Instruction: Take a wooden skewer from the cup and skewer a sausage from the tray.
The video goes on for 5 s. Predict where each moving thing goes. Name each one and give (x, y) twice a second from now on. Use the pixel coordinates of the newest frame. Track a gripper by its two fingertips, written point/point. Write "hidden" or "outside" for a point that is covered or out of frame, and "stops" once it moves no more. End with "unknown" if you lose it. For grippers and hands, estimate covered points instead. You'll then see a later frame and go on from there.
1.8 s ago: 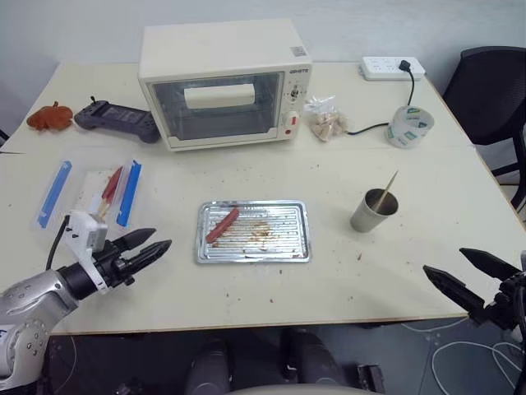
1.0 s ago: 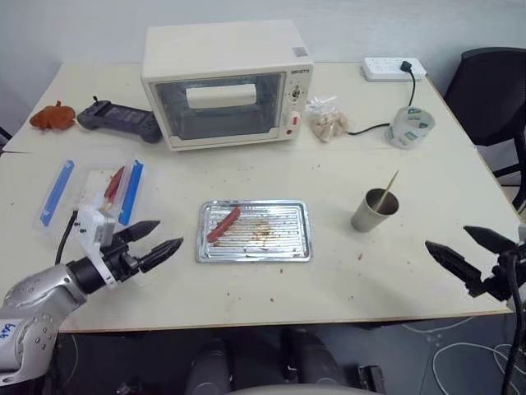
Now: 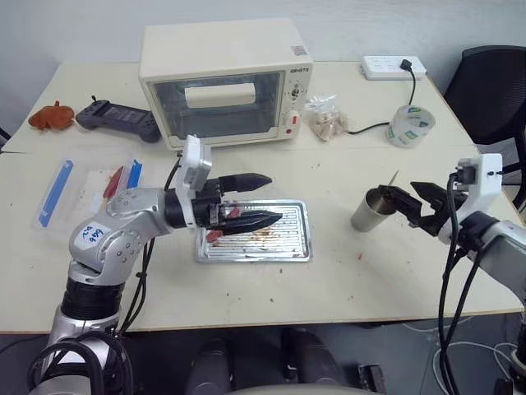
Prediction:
wooden skewer: (381, 198) (381, 198) (381, 198) (383, 198) (362, 173) (336, 142) (310, 110) (307, 108) (306, 107) (301, 105) (235, 127)
left gripper: (273, 180)/(283, 216) (278, 175)/(289, 211) (277, 171)/(289, 206) (278, 170)/(290, 204) (278, 157)/(293, 189) (276, 141)/(296, 171) (275, 125)/(299, 152) (283, 114)/(304, 134) (291, 116)/(301, 125) (288, 116)/(292, 120) (223, 134)/(226, 139)
right gripper: (410, 183)/(378, 187) (400, 181)/(378, 184) (387, 180)/(380, 182) (385, 179)/(381, 182) (368, 150)/(364, 153) (347, 114)/(343, 117) (325, 77)/(321, 81) (322, 75)/(319, 78) (321, 73)/(317, 77) (315, 66)/(318, 84) (310, 99)/(296, 127)

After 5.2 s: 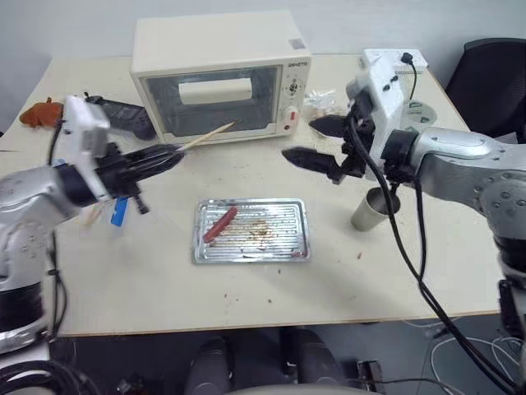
wooden skewer: (194, 143) (140, 197) (131, 201) (137, 192) (143, 191) (145, 188) (155, 183) (195, 187) (234, 200) (238, 198) (243, 197)
red sausage: (220, 225) (214, 225) (206, 228) (204, 227) (202, 229) (200, 232) (212, 224) (262, 204) (312, 197) (316, 208) (311, 210)
left gripper: (182, 146)/(185, 152) (128, 200)/(130, 206) (120, 207)/(122, 211) (128, 196)/(130, 201) (135, 193)/(137, 199) (137, 191)/(140, 196) (145, 186)/(148, 192) (182, 189)/(184, 195) (218, 198)/(218, 206) (221, 195)/(221, 202) (226, 194)/(226, 201)
right gripper: (308, 123)/(281, 152) (227, 185)/(231, 224) (201, 213)/(206, 235) (202, 217)/(207, 239) (202, 220)/(205, 239) (200, 224)/(201, 238) (213, 217)/(214, 229) (266, 197)/(265, 210) (321, 190)/(317, 205) (325, 201)/(320, 216) (320, 203)/(316, 219)

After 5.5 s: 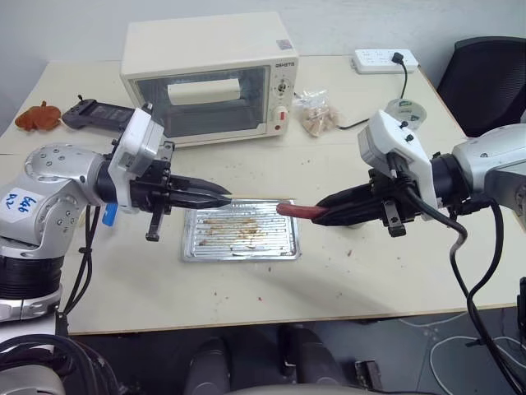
wooden skewer: (247, 197) (243, 199) (241, 201) (245, 201) (253, 204) (261, 208) (255, 207) (247, 205) (260, 206) (270, 203) (233, 200)
red sausage: (306, 212) (313, 210) (318, 209) (315, 208) (310, 211) (304, 215) (309, 217) (314, 215) (307, 212) (307, 209) (271, 195)
left gripper: (232, 193)/(232, 201) (227, 196)/(227, 203) (225, 197)/(225, 205) (228, 198)/(227, 205) (235, 200)/(235, 208) (243, 202)/(242, 210) (237, 201)/(237, 209) (231, 200)/(230, 208) (244, 200)/(242, 208) (253, 198)/(252, 206) (217, 199)/(218, 207)
right gripper: (316, 206)/(311, 221) (323, 204)/(318, 219) (327, 202)/(322, 218) (325, 201)/(320, 217) (320, 205)/(315, 221) (315, 208)/(311, 225) (320, 210)/(316, 226) (326, 208)/(322, 225) (319, 205)/(315, 222) (320, 202)/(315, 219) (310, 175)/(312, 207)

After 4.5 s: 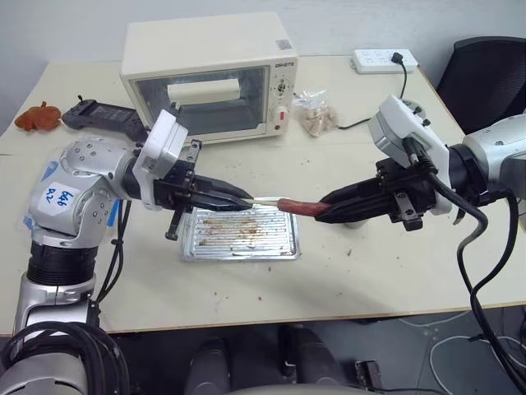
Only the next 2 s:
wooden skewer: (270, 203) (233, 200) (98, 181) (56, 193) (74, 213)
red sausage: (307, 209) (271, 195) (119, 157) (65, 170) (67, 192)
left gripper: (253, 198)/(252, 206) (217, 199)/(218, 207) (90, 190)/(94, 194) (41, 201)/(45, 203) (16, 217)/(21, 220)
right gripper: (320, 202)/(315, 219) (310, 175)/(312, 207) (297, 143)/(298, 191) (291, 125)/(289, 171) (295, 120)/(293, 165)

